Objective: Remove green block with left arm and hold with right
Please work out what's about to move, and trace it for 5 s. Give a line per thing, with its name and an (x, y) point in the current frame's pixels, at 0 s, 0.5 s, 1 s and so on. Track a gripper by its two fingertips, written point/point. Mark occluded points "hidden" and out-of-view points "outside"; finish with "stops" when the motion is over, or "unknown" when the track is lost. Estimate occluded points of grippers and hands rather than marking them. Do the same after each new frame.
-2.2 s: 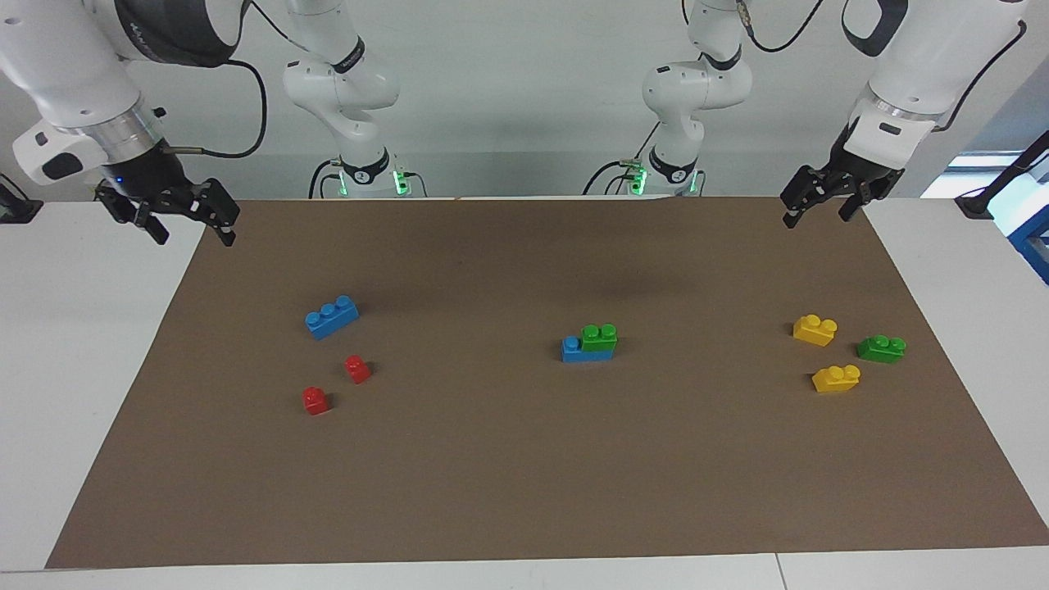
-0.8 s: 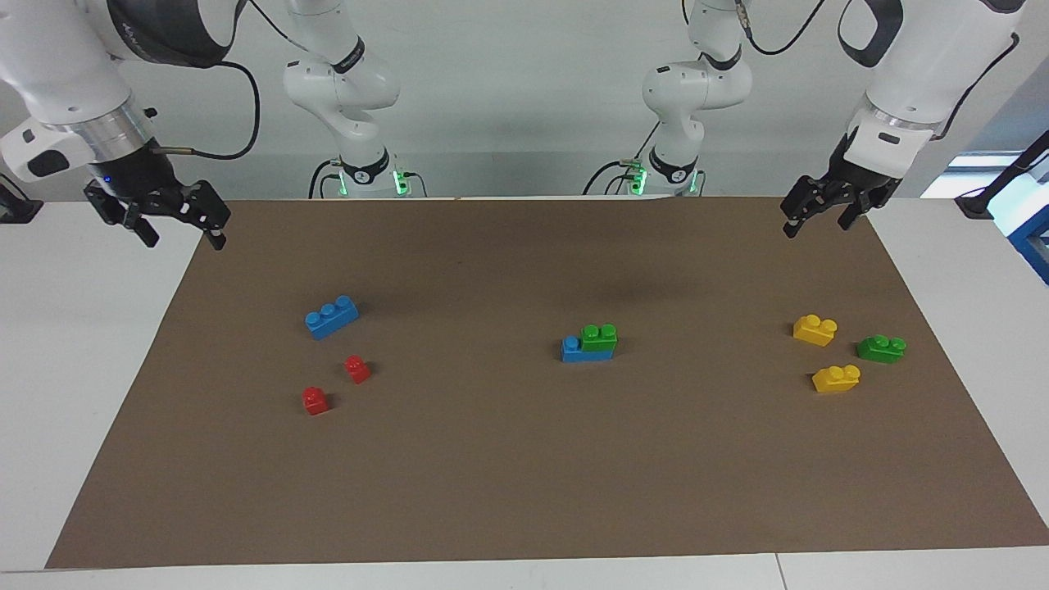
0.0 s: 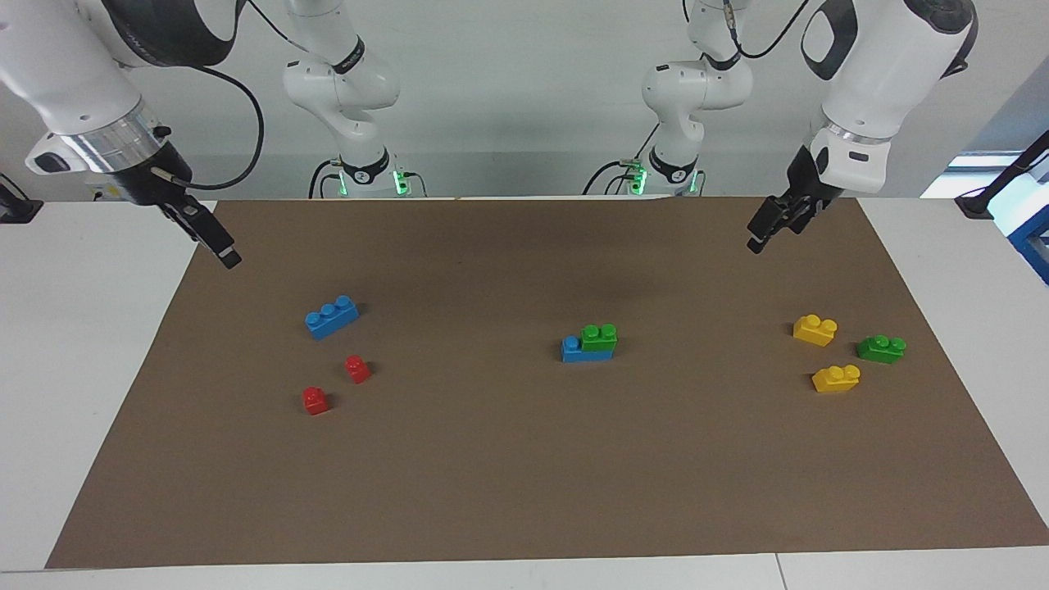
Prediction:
robot's left gripper: (750, 252)/(780, 228) (744, 262)/(753, 229) (738, 272)/(734, 236) (704, 277)/(697, 239) (671, 284)/(665, 245) (654, 305)/(647, 265) (649, 319)/(640, 278) (642, 336)/(632, 294) (637, 346)/(626, 304) (628, 354)/(616, 313) (627, 357)/(614, 316)
robot's right gripper: (227, 236)/(237, 272) (283, 261)/(265, 308) (289, 293)/(271, 341) (332, 308)/(316, 357) (418, 322)/(416, 369) (451, 338)/(449, 386) (469, 360)/(467, 407) (494, 375)/(494, 420) (529, 381)/(531, 423) (553, 372)/(557, 413) (568, 357)/(569, 401)

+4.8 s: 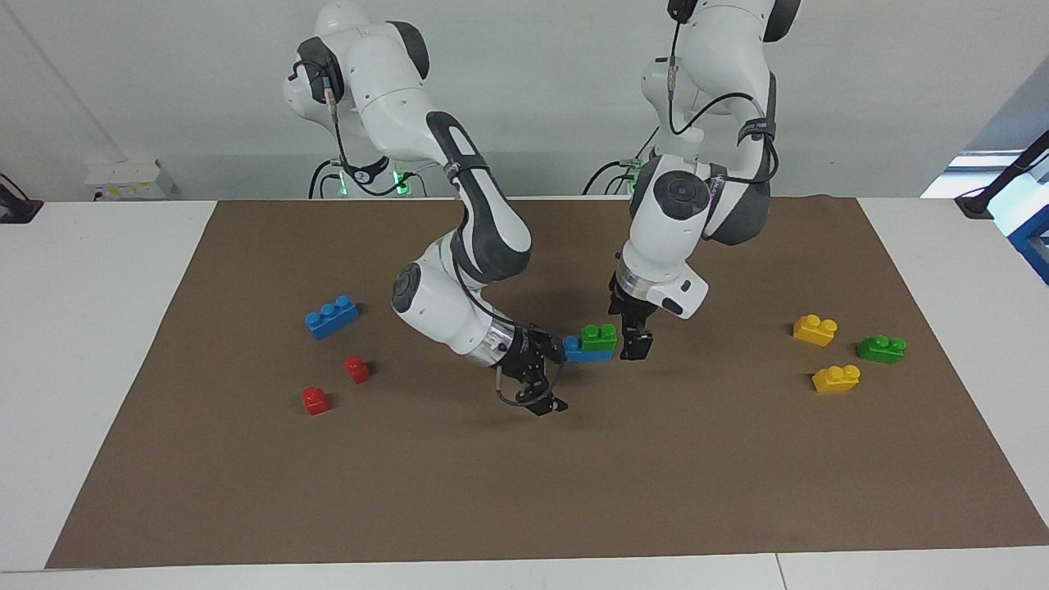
robot's left gripper: (628, 357)/(616, 316) (623, 355)/(609, 314) (615, 350)/(604, 310) (612, 348)/(602, 308) (616, 343)/(607, 302) (624, 337)/(614, 296) (625, 336)/(616, 295) (627, 335)/(617, 294) (627, 335)/(617, 294) (624, 340)/(614, 300) (620, 344)/(609, 305)
robot's right gripper: (564, 364)/(565, 407) (581, 343)/(585, 386) (582, 339)/(587, 381) (568, 329)/(574, 371) (559, 317)/(566, 359) (564, 321)/(570, 362) (574, 327)/(580, 366) (575, 333)/(579, 368) (579, 345)/(580, 360) stops

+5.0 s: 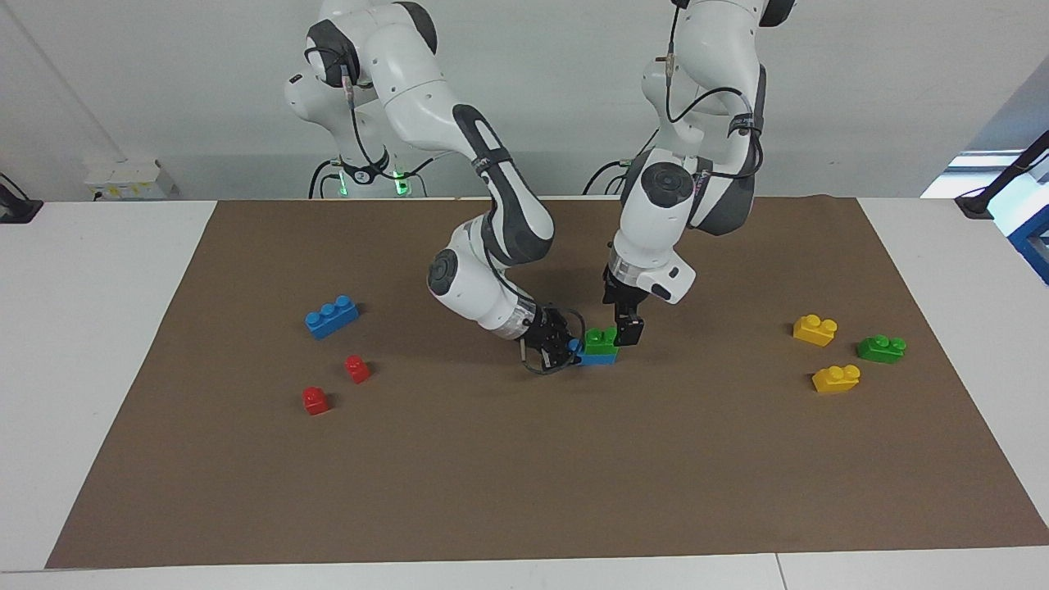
green toy brick: (601, 341) (600, 342) (599, 346) (598, 347) (598, 348) (598, 348) (598, 347) (603, 345) (610, 343) (633, 322) (671, 307)
robot's left gripper: (620, 344)/(609, 305) (614, 346)/(602, 308) (609, 351)/(597, 314) (605, 351)/(594, 314) (604, 353)/(594, 319) (605, 353)/(599, 335) (603, 351)/(599, 338) (611, 350)/(607, 336) (624, 347)/(619, 334) (647, 324)/(642, 310) (716, 307)/(715, 293)

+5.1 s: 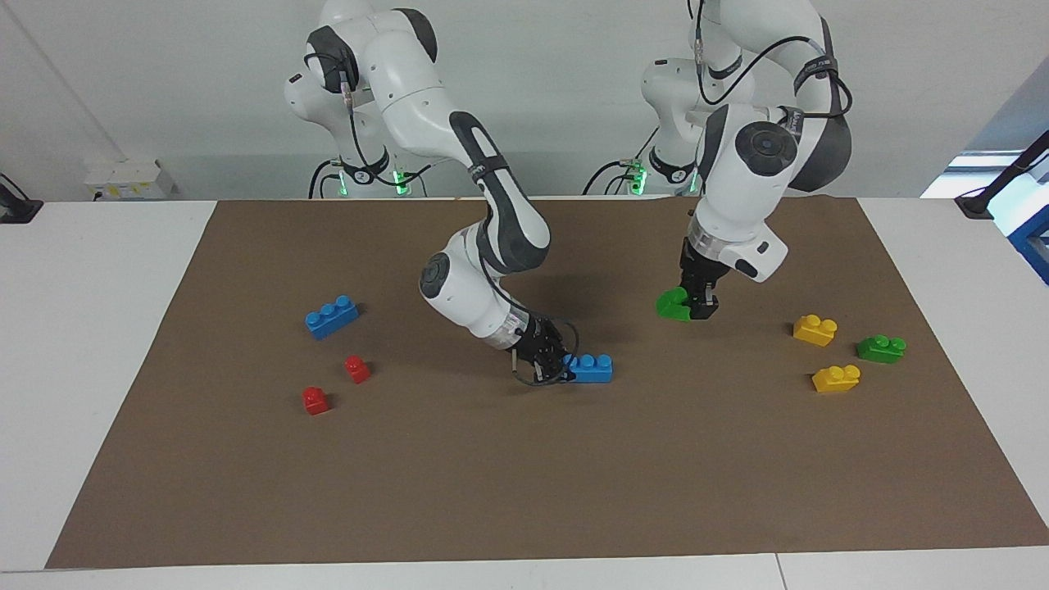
green toy brick: (675, 305) (751, 319) (779, 331) (785, 339) (779, 361) stops
long blue toy brick: (588, 369) (588, 370) (588, 370) (591, 375) (514, 372) (441, 350) (422, 342) (410, 337) (407, 332) (402, 330) (397, 329)
robot's left gripper: (723, 308)/(722, 293) (770, 324)/(770, 310) (791, 335)/(796, 323) (789, 348)/(796, 336) (783, 362)/(790, 351) (784, 364)/(792, 353) (781, 367)/(789, 356) (777, 371)/(792, 351) (774, 375)/(798, 343) (787, 370)/(811, 338) (793, 353)/(825, 322)
robot's right gripper: (573, 363)/(574, 377) (572, 364)/(573, 378) (572, 364)/(573, 378) (574, 372)/(574, 387) (498, 365)/(497, 382) (426, 349)/(427, 365) (407, 342)/(411, 355) (393, 339)/(396, 351) (396, 334)/(400, 346) (388, 330)/(392, 343) (380, 329)/(384, 343)

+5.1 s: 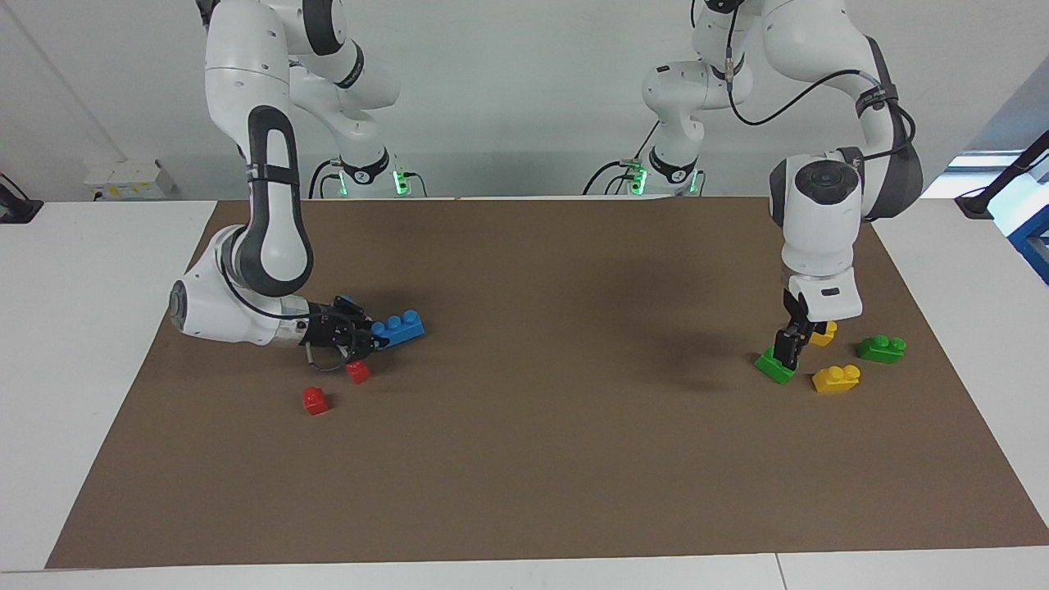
long blue toy brick: (397, 329) (390, 325) (383, 326) (375, 326) stops
robot's left gripper: (795, 347)/(829, 317) (802, 276)/(849, 256) (792, 204)/(845, 192) (780, 192)/(829, 183) (786, 196)/(835, 187) (804, 207)/(854, 199) (804, 208)/(856, 204) stops
robot's right gripper: (379, 329)/(383, 342) (376, 325)/(381, 339) (370, 326)/(375, 340) (360, 327)/(366, 342) (356, 320)/(367, 348) (361, 313)/(372, 343) (359, 303)/(383, 334) (266, 292)/(315, 308) (210, 225)/(271, 228) (218, 261)/(274, 260) (202, 257)/(261, 259)

